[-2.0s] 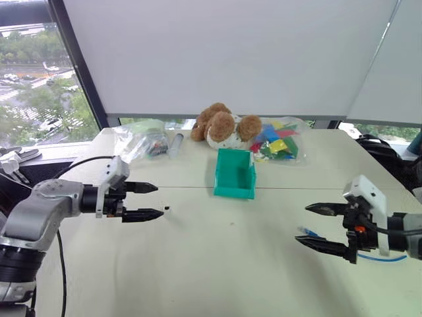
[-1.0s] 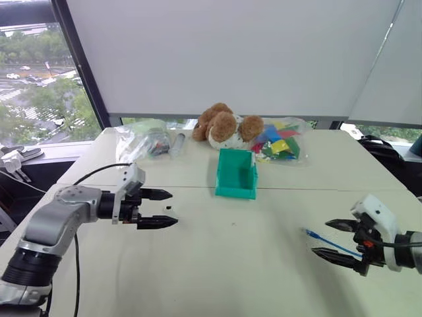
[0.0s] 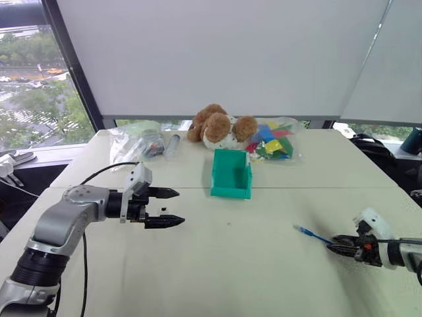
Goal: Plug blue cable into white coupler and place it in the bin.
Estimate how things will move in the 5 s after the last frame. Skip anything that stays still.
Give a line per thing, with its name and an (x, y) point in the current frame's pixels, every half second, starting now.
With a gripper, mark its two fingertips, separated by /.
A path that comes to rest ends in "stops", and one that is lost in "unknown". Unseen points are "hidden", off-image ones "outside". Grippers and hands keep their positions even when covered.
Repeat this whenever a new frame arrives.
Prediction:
blue ethernet cable: (348, 250) (322, 258) (268, 251) (258, 248) (260, 248) (260, 248) (264, 231) (276, 189) (275, 192) (281, 185) (276, 175)
left gripper: (179, 194)/(185, 219) (181, 194)/(187, 220) (190, 210)/(193, 239) (205, 225)/(205, 257) (216, 230)/(216, 259) (219, 235)/(219, 254) (222, 229)/(221, 234) (233, 197)/(231, 202) (233, 197)/(231, 203) (233, 198)/(233, 204) (200, 200)/(206, 215)
right gripper: (332, 238)/(326, 246) (300, 246)/(299, 249) (250, 245)/(249, 249) (240, 237)/(241, 258) (251, 229)/(249, 262) (256, 226)/(250, 258) (249, 219)/(244, 244) (231, 202)/(234, 209) (229, 197)/(231, 201) (233, 197)/(235, 201) (227, 193)/(229, 198)

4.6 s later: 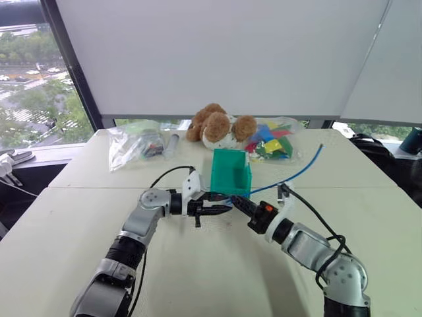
blue ethernet cable: (280, 182) (275, 174) (270, 165) (270, 165) (264, 166) (248, 179) (240, 197) (241, 201) (240, 208) (233, 217) (230, 212)
white coupler: hidden hidden (164, 212) (164, 212) (188, 222) (227, 239) (233, 243) stops
left gripper: (229, 197)/(232, 208) (193, 201)/(199, 217) (156, 205)/(166, 226) (163, 208)/(170, 221) (192, 220)/(194, 228) (232, 238)/(233, 247) (237, 242)/(239, 251) (238, 242)/(239, 251) (238, 243)/(240, 251) (238, 244)/(239, 252) (225, 234)/(227, 248)
right gripper: (231, 197)/(233, 201) (226, 192)/(228, 197) (221, 188)/(223, 192) (221, 188)/(224, 193) (222, 195)/(223, 200) (224, 213)/(223, 218) (228, 227)/(227, 232) (230, 229)/(230, 234) stops

